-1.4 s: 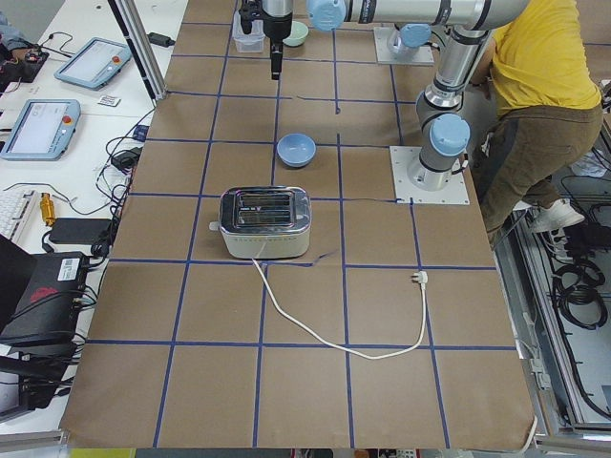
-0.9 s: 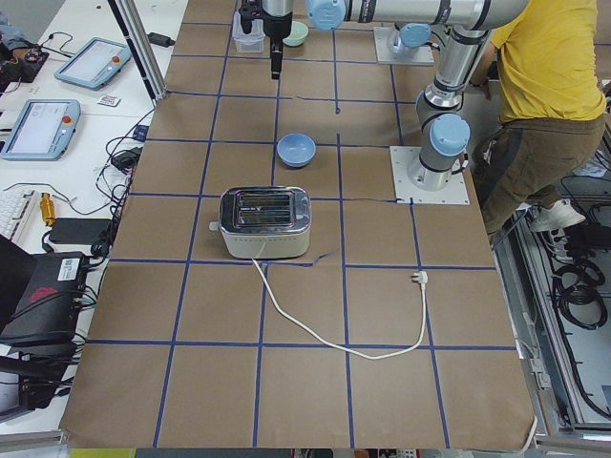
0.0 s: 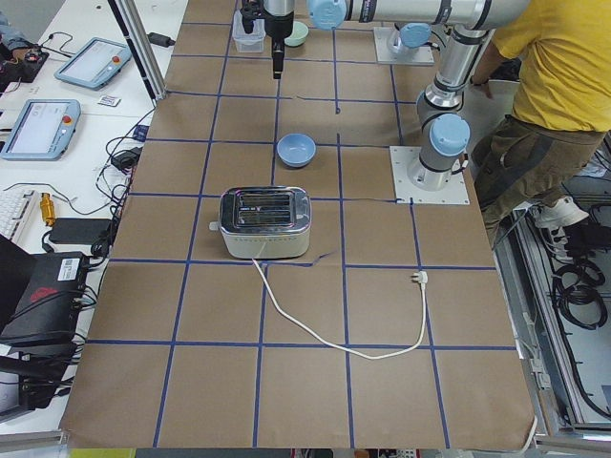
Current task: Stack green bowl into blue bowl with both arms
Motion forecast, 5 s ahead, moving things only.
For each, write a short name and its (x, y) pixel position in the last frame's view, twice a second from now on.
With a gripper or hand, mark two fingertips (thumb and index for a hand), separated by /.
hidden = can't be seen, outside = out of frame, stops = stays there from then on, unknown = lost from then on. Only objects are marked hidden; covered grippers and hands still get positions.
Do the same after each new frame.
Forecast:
blue bowl: (296, 150) (296, 150) (296, 150) (296, 150) (296, 150) (296, 150) (295, 148) (294, 145) (286, 123) (277, 96) (278, 89)
person's hand: (484, 86)/(492, 98) (489, 99)/(491, 110) (493, 112)/(491, 122) (497, 123)/(491, 133) outside outside outside outside outside outside outside
robot's left gripper: (279, 81)/(278, 61) (280, 80)/(279, 61) (281, 79)/(281, 60) (286, 92)/(285, 73) (291, 136)/(293, 116) (293, 162)/(295, 142) (298, 176)/(298, 161) (298, 166)/(298, 165) (289, 142)/(289, 141) (286, 108)/(286, 107) (286, 102)/(286, 101)
robot's right gripper: outside outside outside outside outside outside outside (269, 14)/(273, 2) (280, 33)/(282, 22) (285, 49)/(287, 37) (284, 49)/(286, 41)

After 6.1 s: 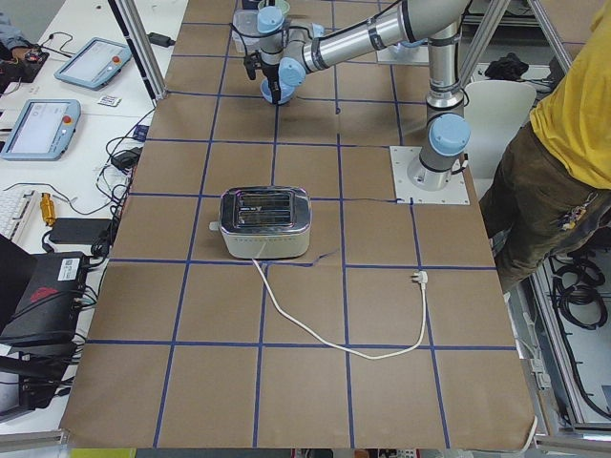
green bowl: (275, 9) (272, 24) (268, 40) (271, 57) (275, 71) (281, 77) (279, 81) (278, 86) stops
robot's left gripper: (278, 104)/(274, 92) (274, 101)/(275, 86) (283, 88)/(285, 74) (283, 81)/(284, 65) (286, 81)/(287, 64) stops
robot's right gripper: (272, 24)/(272, 23) (263, 23)/(263, 22) (262, 46)/(262, 46) (261, 75)/(262, 75) (268, 85)/(268, 84) (273, 90)/(274, 89) (271, 92)/(274, 87) (252, 62)/(261, 49) (247, 17)/(257, 7) outside outside

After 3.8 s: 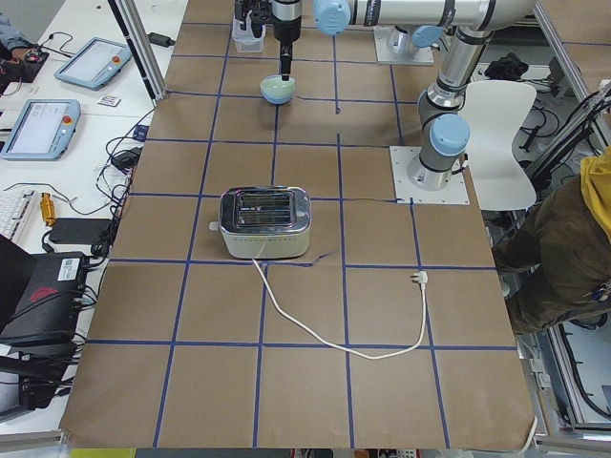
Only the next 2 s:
robot's right gripper: (244, 34)/(255, 23) (254, 3)/outside outside outside outside

